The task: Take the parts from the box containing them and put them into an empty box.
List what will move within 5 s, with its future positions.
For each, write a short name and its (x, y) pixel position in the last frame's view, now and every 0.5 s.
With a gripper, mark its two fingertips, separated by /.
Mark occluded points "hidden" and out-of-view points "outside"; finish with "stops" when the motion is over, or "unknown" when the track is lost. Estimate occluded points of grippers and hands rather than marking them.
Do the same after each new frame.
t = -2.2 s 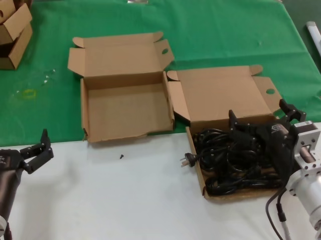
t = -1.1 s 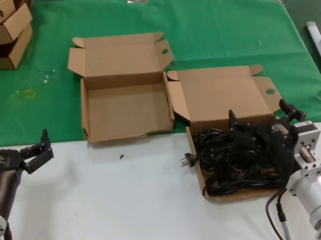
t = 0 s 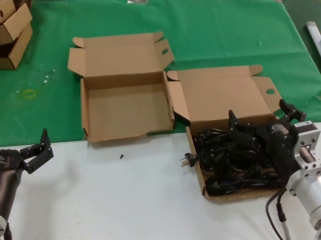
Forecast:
black bundled power cord: (231, 153) (231, 153) (231, 153) (231, 153) (231, 153) (231, 153) (231, 153) (231, 153) (231, 152) (231, 150) (234, 143)
robot's left gripper: outside/(45, 130) outside/(43, 129) outside/(37, 126) (11, 125)/(27, 124) (17, 124)/(22, 124) stops
robot's right gripper: (234, 114)/(282, 104) (234, 114)/(282, 104) (238, 113)/(287, 102) (240, 116)/(284, 90) (254, 138)/(269, 87) (259, 159)/(244, 108) (245, 164)/(227, 118) (245, 165)/(228, 123) (241, 161)/(228, 129) (235, 153)/(230, 140) (238, 146)/(236, 139)

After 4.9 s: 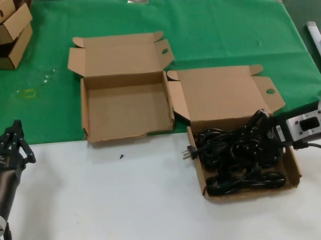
black bundled power cord: (233, 145) (236, 126) (201, 98) (159, 93) (125, 94) (127, 97) (127, 101) stops
robot's left gripper: (17, 124)/(21, 124) (17, 124)/(21, 124) (17, 124)/(21, 124) (17, 124)/(21, 124) (17, 124)/(21, 124) (17, 124)/(21, 124) (17, 124)/(21, 124) (17, 124)/(21, 124) (17, 124)/(21, 124) (14, 125)/(24, 124) (3, 128)/(34, 125)
robot's right gripper: (237, 147)/(235, 140) (240, 125)/(239, 118) (202, 98)/(201, 90) (155, 89)/(154, 81) (130, 93)/(129, 86) (131, 95)/(130, 89) (133, 97)/(131, 87) (141, 87)/(138, 61) (152, 82)/(151, 43) (155, 92)/(165, 47) (163, 99)/(186, 58)

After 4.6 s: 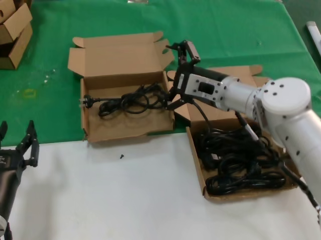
robot's left gripper: (12, 125)/(26, 124) (0, 128)/(36, 126) outside/(42, 128) outside/(45, 130) stops
robot's right gripper: (156, 94)/(168, 49) (166, 100)/(191, 60) (183, 105)/(218, 74) (206, 110)/(249, 89) (226, 114)/(274, 101) stops

